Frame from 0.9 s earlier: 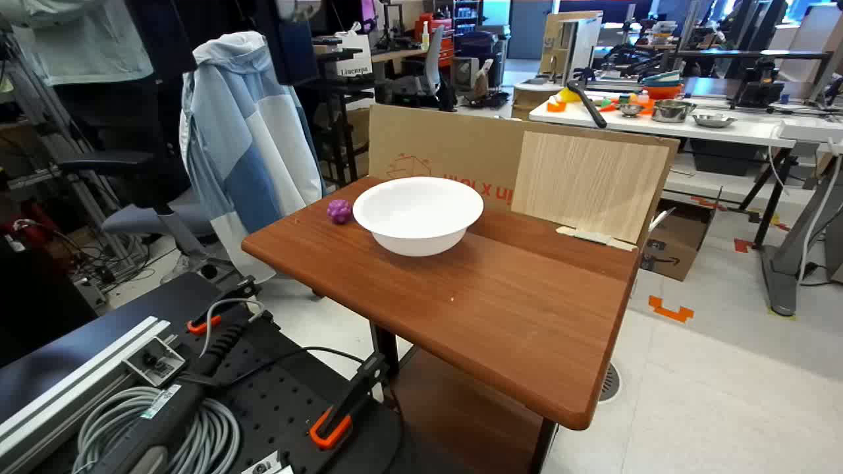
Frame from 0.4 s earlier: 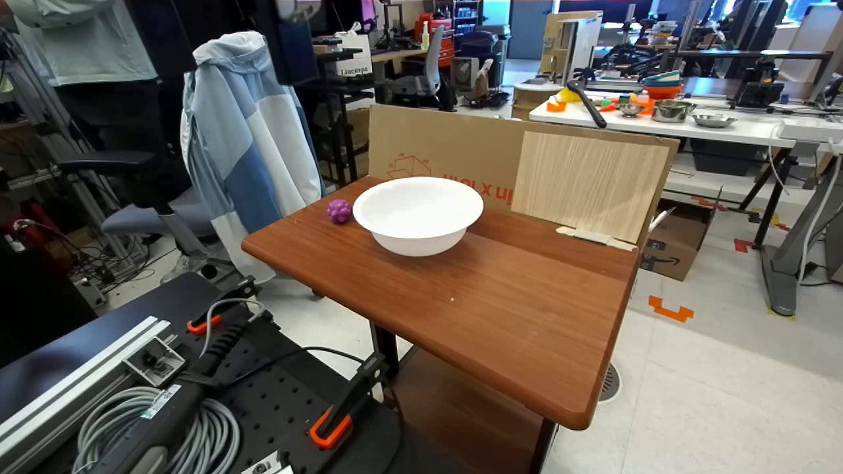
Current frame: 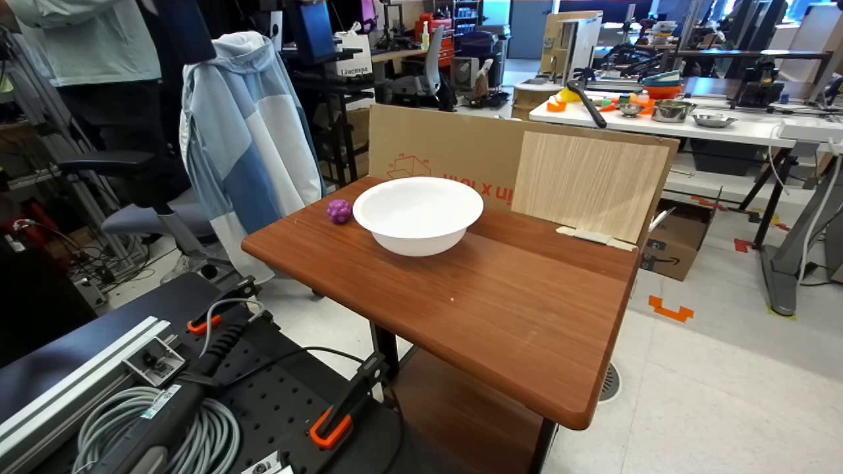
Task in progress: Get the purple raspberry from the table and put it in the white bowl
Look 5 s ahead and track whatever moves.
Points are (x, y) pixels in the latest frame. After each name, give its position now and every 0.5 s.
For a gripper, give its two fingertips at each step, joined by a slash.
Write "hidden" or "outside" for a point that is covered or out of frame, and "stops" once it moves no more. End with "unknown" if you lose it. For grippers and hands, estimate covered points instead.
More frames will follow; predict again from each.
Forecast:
purple toy raspberry: (340, 211) (340, 211) (340, 211) (340, 211) (340, 211) (340, 211) (340, 211) (340, 211) (340, 211) (339, 209) (339, 148)
gripper: (317, 58)/(205, 61) (374, 54)/(293, 70) (382, 116)/(323, 125) (384, 132)/(331, 138) (380, 133)/(329, 138) (334, 143)/(286, 149) (356, 180)/(312, 183) (367, 206)/(325, 205) (356, 210)/(330, 206) (351, 211)/(337, 208) (351, 150)/(336, 146)

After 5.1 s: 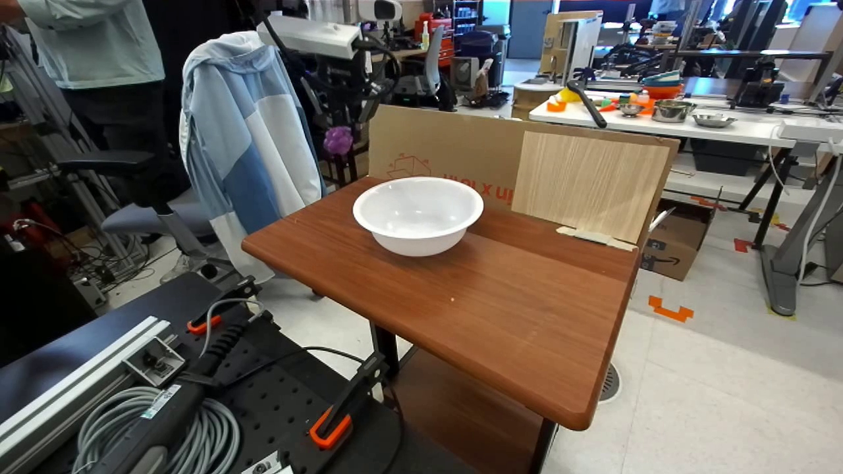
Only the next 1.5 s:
purple toy raspberry: (339, 140) (361, 166) (383, 193) (403, 219)
gripper: (357, 142)/(341, 138) (428, 168)/(412, 163) (427, 213)/(413, 206) (428, 207)/(397, 193)

